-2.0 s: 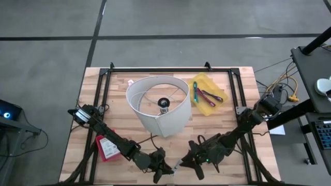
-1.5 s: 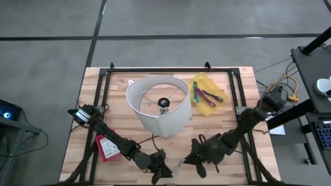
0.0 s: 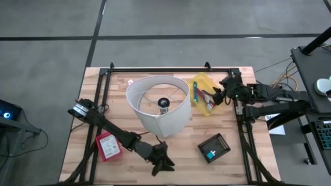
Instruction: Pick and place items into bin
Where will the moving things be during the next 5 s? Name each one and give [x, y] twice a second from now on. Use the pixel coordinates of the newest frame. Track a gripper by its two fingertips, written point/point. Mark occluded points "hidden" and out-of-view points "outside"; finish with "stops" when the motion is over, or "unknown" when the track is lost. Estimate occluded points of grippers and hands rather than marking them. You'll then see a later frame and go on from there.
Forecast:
robot's left gripper: [175, 167]/[175, 171] [157, 176]/[157, 177] [146, 166]/[146, 166] [129, 133]/[129, 133] [127, 102]/[127, 102] [123, 99]/[123, 99] [125, 103]/[125, 103] [124, 102]/[124, 102] [128, 106]/[128, 106] [129, 112]/[129, 112] [130, 107]/[130, 107]
robot's right gripper: [213, 88]/[218, 83] [214, 87]/[219, 82] [214, 87]/[219, 82] [214, 86]/[219, 82] [215, 85]/[220, 81] [211, 81]/[216, 77] [196, 92]/[199, 88] [202, 106]/[202, 106] [207, 110]/[207, 110] [209, 108]/[209, 108] [209, 106]/[209, 106]

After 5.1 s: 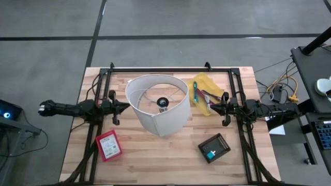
robot's left gripper: [131, 105]/[131, 105] [133, 112]/[133, 112] stops

